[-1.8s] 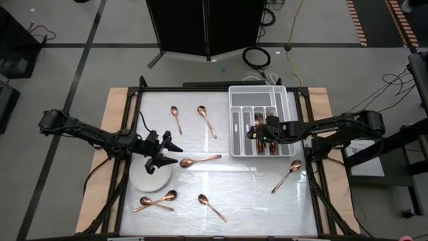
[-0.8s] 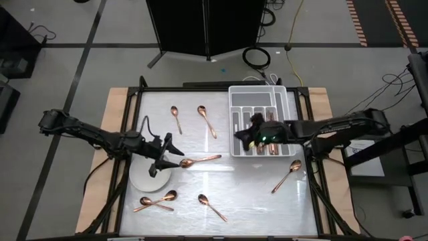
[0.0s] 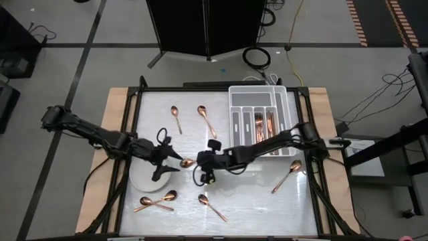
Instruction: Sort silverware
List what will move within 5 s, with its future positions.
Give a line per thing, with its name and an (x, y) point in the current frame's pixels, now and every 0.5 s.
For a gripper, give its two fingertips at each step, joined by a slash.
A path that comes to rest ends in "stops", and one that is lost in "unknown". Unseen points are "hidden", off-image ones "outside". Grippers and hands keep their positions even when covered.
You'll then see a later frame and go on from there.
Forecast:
copper spoon: (200, 161) (200, 161) (200, 160) (198, 162) (196, 164) (196, 168) (198, 175) (198, 178) (197, 177) (197, 173) (198, 165)
robot's left gripper: (182, 160)/(180, 171) (183, 160)/(180, 171) (183, 159)/(180, 171) (184, 157)/(180, 169) (181, 162)/(174, 173) (171, 169)/(162, 180) (184, 169)/(177, 181) (185, 169)/(180, 181) (183, 173)/(179, 184) (183, 174)/(183, 174) (191, 159)/(191, 159)
robot's right gripper: (198, 163)/(199, 159) (197, 159)/(198, 156) (198, 160)/(199, 156) (201, 161)/(201, 158) (196, 154)/(196, 154) (195, 173)/(195, 173) (193, 180)/(193, 180) (191, 179)/(191, 179) (191, 176)/(191, 176) (191, 176)/(191, 176) (190, 168)/(190, 164)

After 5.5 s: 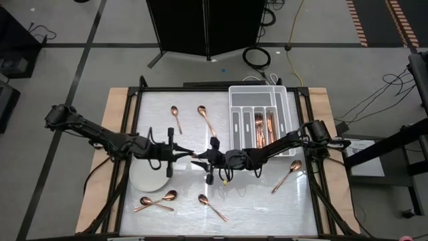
copper spoon: (199, 157) (197, 154) (198, 154) (204, 149) (220, 134) (240, 130) (248, 131) stops
robot's left gripper: (194, 152)/(194, 152) (194, 148)/(194, 148) (194, 148)/(194, 149) (193, 141)/(194, 150) (176, 126)/(180, 136) (172, 124)/(176, 134) (172, 124)/(176, 134) (172, 124)/(176, 134) (173, 127)/(176, 137) (177, 130)/(180, 140) (178, 130)/(180, 141)
robot's right gripper: (191, 162)/(192, 158) (193, 159)/(194, 155) (194, 156)/(194, 156) (194, 156)/(194, 156) (216, 126)/(216, 126) (240, 123)/(240, 123) (249, 130)/(249, 130) (247, 130)/(248, 130) (240, 120)/(242, 119) (213, 120)/(215, 118) (200, 118)/(203, 116)

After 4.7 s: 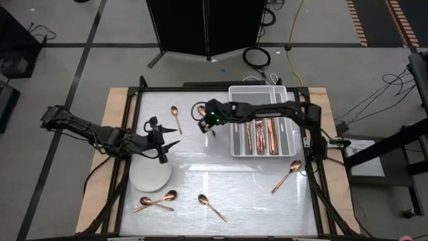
copper spoon: (207, 121) (207, 121) (207, 121) (208, 121) (208, 121) (205, 124) (201, 134) (199, 150) (199, 155) (199, 159) (198, 159)
robot's left gripper: (178, 130)/(180, 140) (178, 130)/(180, 141) (178, 130)/(180, 141) (178, 131)/(180, 141) (178, 131)/(180, 141) (178, 131)/(180, 141) (171, 133)/(173, 144) (177, 141)/(177, 151) (184, 146)/(184, 156) (185, 147)/(186, 153) (187, 150)/(187, 151)
robot's right gripper: (205, 120)/(207, 118) (200, 120)/(204, 117) (203, 119)/(206, 115) (205, 120)/(209, 117) (209, 127)/(212, 124) (208, 128)/(208, 128) (202, 131)/(202, 131) (201, 155)/(201, 155) (200, 162)/(200, 162) stops

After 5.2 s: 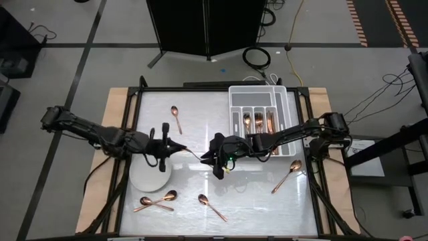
copper spoon: (198, 158) (197, 155) (197, 153) (197, 150) (205, 143) (238, 123) (248, 129) (248, 131) stops
robot's left gripper: (187, 148)/(187, 148) (186, 144)/(186, 144) (188, 143)/(188, 143) (189, 144)/(189, 144) (190, 139)/(190, 144) (176, 121)/(178, 129) (174, 127)/(175, 137) (174, 128)/(175, 137) (174, 128)/(175, 137) (175, 133)/(175, 143) (178, 136)/(177, 146)
robot's right gripper: (200, 161)/(201, 158) (203, 153)/(204, 150) (199, 155)/(201, 147) (201, 154)/(203, 148) (203, 149)/(203, 149) (233, 127)/(233, 127) (245, 129)/(245, 129) (246, 131)/(246, 131) (245, 132)/(247, 132) (230, 129)/(232, 128) (199, 179)/(200, 176)

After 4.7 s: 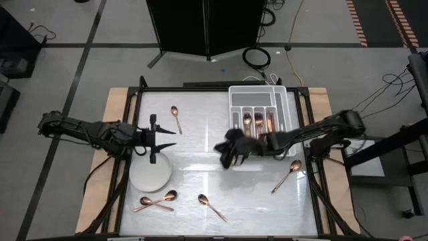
copper spoon: (212, 208) (212, 208) (212, 208) (212, 208) (212, 208) (211, 206) (211, 195) (230, 152) (246, 126) (247, 128) (248, 129)
robot's right gripper: (215, 147)/(216, 145) (195, 192)/(196, 190) (204, 205)/(205, 202) (207, 205)/(210, 199) (211, 206)/(214, 201) (216, 205)/(217, 201) (211, 187)/(211, 187) (233, 136)/(233, 136) (252, 121)/(252, 121) (249, 126)/(249, 126) (247, 128)/(251, 127)

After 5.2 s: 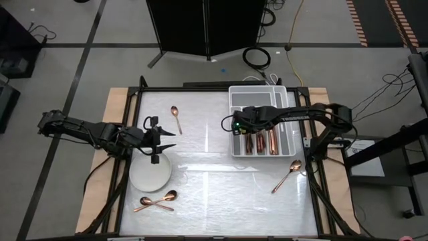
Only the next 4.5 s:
copper spoon: (287, 176) (287, 176) (287, 176) (287, 176) (286, 177) (265, 191) (265, 189) (254, 182) (249, 144) (248, 131)
robot's right gripper: (245, 129)/(250, 128) (257, 159)/(262, 158) (279, 177)/(284, 178) (284, 176)/(289, 177) (280, 179)/(284, 179) (265, 193)/(266, 193) (266, 191)/(267, 190) (256, 188)/(256, 188) (249, 147)/(249, 147) (248, 130)/(248, 130)

